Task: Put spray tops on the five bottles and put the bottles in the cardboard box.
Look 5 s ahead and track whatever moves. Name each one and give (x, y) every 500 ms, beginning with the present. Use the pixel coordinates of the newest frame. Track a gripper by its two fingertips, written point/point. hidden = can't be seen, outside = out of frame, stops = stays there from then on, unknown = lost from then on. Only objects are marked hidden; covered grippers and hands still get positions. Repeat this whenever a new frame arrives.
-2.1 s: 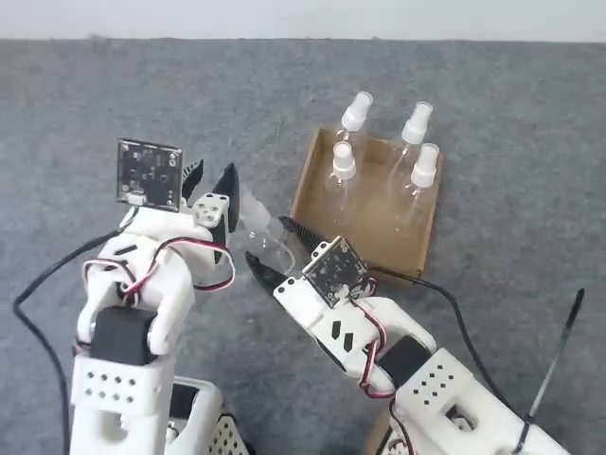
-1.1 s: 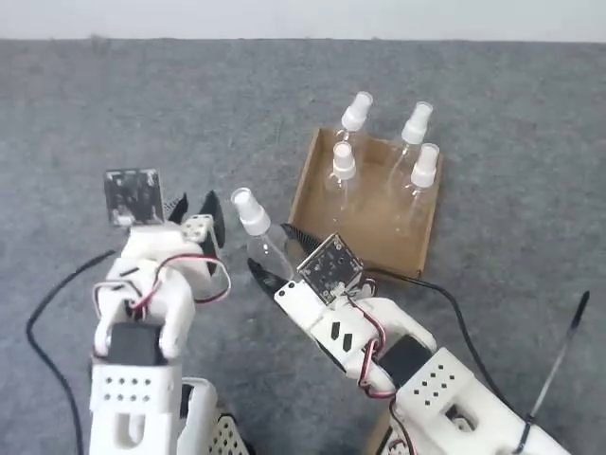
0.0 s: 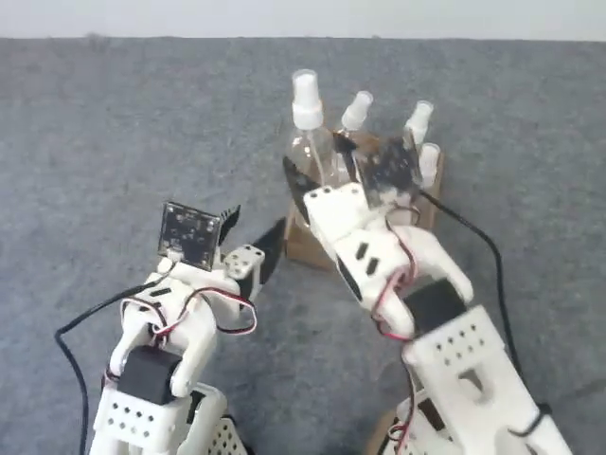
clear spray bottle with white top: (312, 138) (307, 153) (319, 169) (361, 179) (379, 190) (376, 194) (374, 196) (372, 198) (371, 203) (369, 208) (367, 210)
left gripper: (240, 205)/(286, 217) (245, 205)/(302, 229) (245, 206)/(307, 230) (226, 200)/(256, 209) (213, 195)/(220, 196) stops
right gripper: (283, 156)/(333, 133) (277, 169)/(328, 145) (289, 180)/(340, 158) (333, 188)/(384, 174) (351, 197)/(401, 187) (349, 198)/(397, 190) (348, 200)/(395, 191) (347, 202)/(393, 192) (346, 208)/(391, 198) (344, 215)/(388, 203) (343, 217)/(386, 205)

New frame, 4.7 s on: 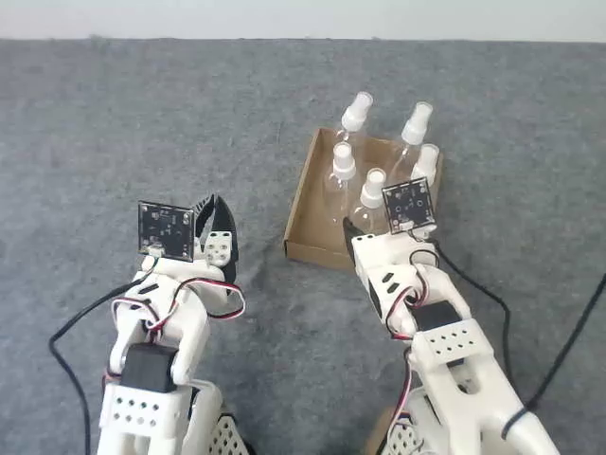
clear spray bottle with white top: (368, 210) (367, 210) (365, 210) (366, 212) (370, 217) (374, 221) (375, 224) stops
right gripper: (344, 217)/(387, 205) (343, 217)/(385, 204) (342, 216)/(384, 204) (341, 217)/(383, 204) (342, 218)/(384, 205) (343, 219)/(386, 205) (344, 218)/(388, 205) (344, 215)/(392, 203) (344, 213)/(395, 202) (349, 197)/(401, 185) (372, 206)/(419, 197)

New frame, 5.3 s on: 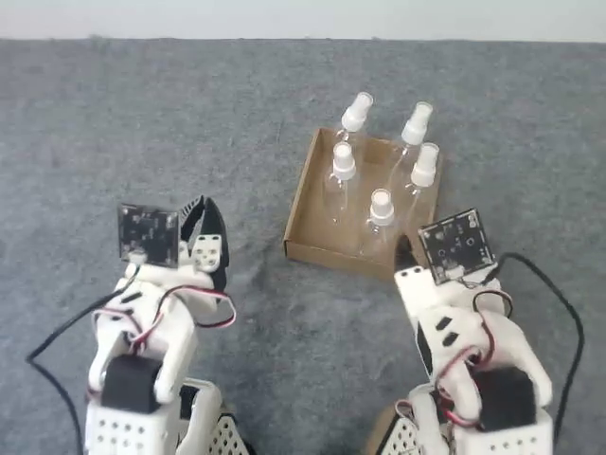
left gripper: (203, 195)/(208, 197) (211, 226)/(217, 227) (215, 252)/(222, 253) (217, 274)/(223, 276) stops
right gripper: (402, 234)/(439, 229) (446, 275)/(465, 272) (462, 299)/(473, 297) (461, 312)/(470, 310) stops

